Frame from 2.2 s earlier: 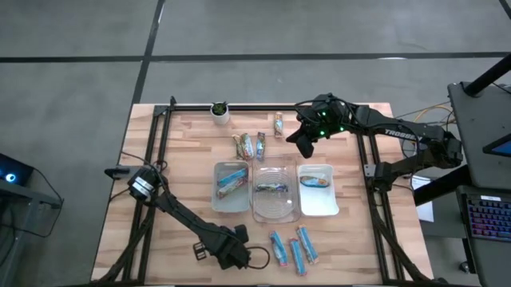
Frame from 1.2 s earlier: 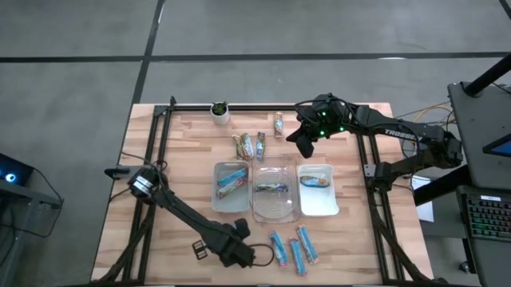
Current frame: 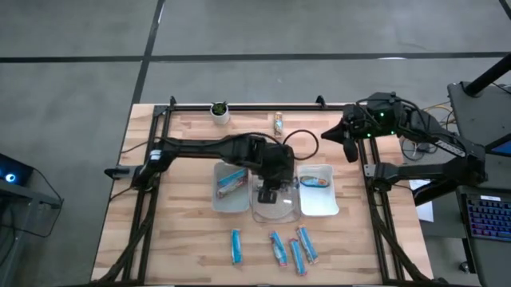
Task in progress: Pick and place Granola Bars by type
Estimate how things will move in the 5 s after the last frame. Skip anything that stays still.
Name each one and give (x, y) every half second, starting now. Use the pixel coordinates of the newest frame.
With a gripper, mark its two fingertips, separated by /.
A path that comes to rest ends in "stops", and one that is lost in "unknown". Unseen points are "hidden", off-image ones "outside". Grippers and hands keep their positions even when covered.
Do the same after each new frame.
robot's left gripper: (282, 181)/(282, 185) (274, 189)/(273, 193) (273, 195)/(273, 200) (273, 193)/(273, 201) (272, 204)/(272, 205) (256, 235)/(256, 235) (237, 246)/(237, 246) (233, 244)/(233, 244) (236, 237)/(236, 237) (239, 177)/(239, 177) (223, 149)/(223, 149)
robot's right gripper: (321, 137)/(321, 137) (319, 135)/(319, 135) (319, 132)/(319, 132) (319, 132)/(319, 132) (319, 133)/(319, 133) (319, 133)/(319, 133) (319, 139)/(319, 139) (318, 144)/(318, 144) (311, 140)/(311, 140) (294, 113)/(294, 113) (286, 104)/(289, 103)

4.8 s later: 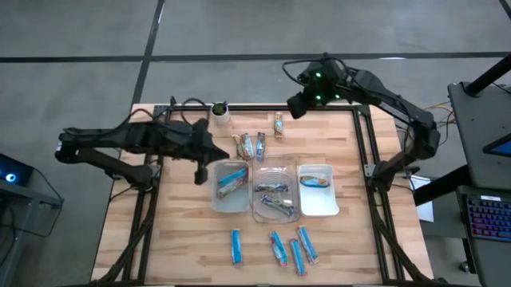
robot's left gripper: (229, 156)/(229, 156) (218, 146)/(218, 146) (217, 145)/(217, 145) (216, 139)/(216, 139) stops
robot's right gripper: (289, 104)/(290, 104) (280, 102)/(287, 100) (274, 102)/(287, 99) (272, 102)/(284, 98) (273, 99)/(285, 98) (272, 108)/(285, 108) (275, 109)/(288, 109) (273, 119)/(286, 118) (272, 126)/(285, 125) (273, 128)/(284, 126) (276, 131)/(285, 130)

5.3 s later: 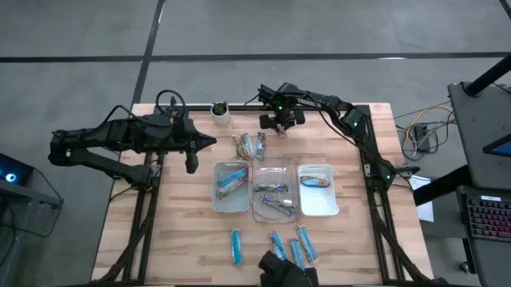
tan and silver granola bar: (279, 124) (279, 124) (278, 117) (285, 121) (295, 141) (304, 161) (314, 175) (316, 181) stops
robot's left gripper: (216, 140)/(216, 140) (216, 140)/(216, 140) (216, 140)/(216, 140) (216, 140)/(216, 140) (216, 142)/(216, 142) (216, 142)/(216, 142) (216, 143)/(216, 143) (217, 143)/(217, 143) (221, 145)/(221, 145) (225, 145)/(225, 145) (226, 144)/(226, 144)
robot's right gripper: (277, 132)/(283, 131) (278, 131)/(281, 131) (277, 124)/(279, 124) (285, 129)/(287, 128) (309, 149)/(311, 148) (312, 167)/(313, 164) (324, 178)/(324, 175) (325, 183)/(324, 181) (331, 186)/(331, 184) (329, 186)/(329, 184) (327, 188)/(326, 185)

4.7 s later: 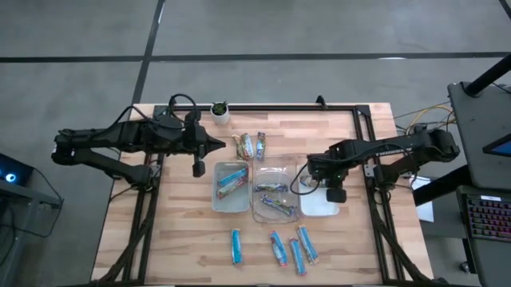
tan and silver granola bar: (316, 184) (315, 185) (315, 198) stops
robot's left gripper: (226, 144)/(226, 144) (226, 144)/(226, 144) (226, 144)/(226, 144) (225, 144)/(225, 144) (225, 152)/(225, 152) (225, 159)/(225, 160) (233, 173)/(227, 184) (231, 198)/(219, 212) (231, 215)/(218, 226) (234, 237)/(221, 245) (240, 241)/(229, 246)
robot's right gripper: (329, 186)/(329, 184) (326, 188)/(326, 185) (324, 193)/(324, 184) (322, 190)/(322, 190) (304, 176)/(304, 176) (301, 166)/(301, 166) stops

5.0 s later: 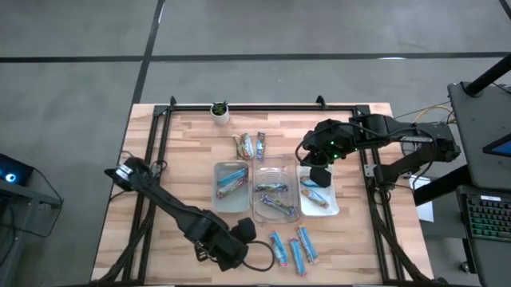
robot's left gripper: (240, 241)/(229, 246) (243, 242)/(232, 246) (244, 245)/(233, 247) (244, 246)/(233, 248) (240, 245)/(229, 247) (240, 245)/(230, 247) (239, 246)/(230, 248) (237, 247)/(231, 248) (238, 246)/(232, 248) (245, 233)/(240, 236) (264, 213)/(260, 218)
robot's right gripper: (301, 165)/(301, 165) (301, 165)/(301, 165) (301, 164)/(301, 164) (301, 164)/(301, 164) (301, 164)/(301, 164) (301, 164)/(301, 164) (301, 164)/(301, 164) (300, 162)/(300, 162) (300, 162)/(300, 162) (301, 162)/(301, 162) (307, 149)/(307, 149)

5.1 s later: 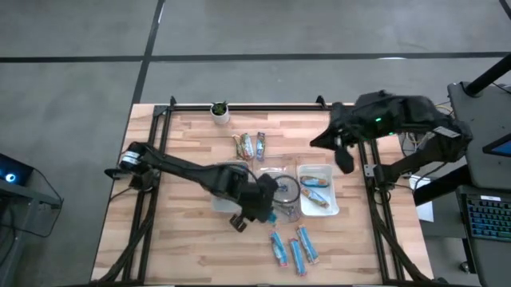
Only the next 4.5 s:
blue granola bar: (265, 210) (278, 193) (290, 177) (301, 171) (313, 177) (316, 185) (317, 189) (315, 191) (316, 189) (316, 187)
robot's left gripper: (268, 209)/(264, 214) (284, 187)/(282, 193) (295, 172)/(293, 179) (308, 165)/(308, 172) (319, 174)/(319, 181) (319, 184)/(319, 190) (320, 187)/(320, 192) (320, 190)/(320, 196) (320, 188)/(320, 194) (320, 183)/(320, 189)
robot's right gripper: (311, 145)/(311, 145) (329, 126)/(329, 126) stops

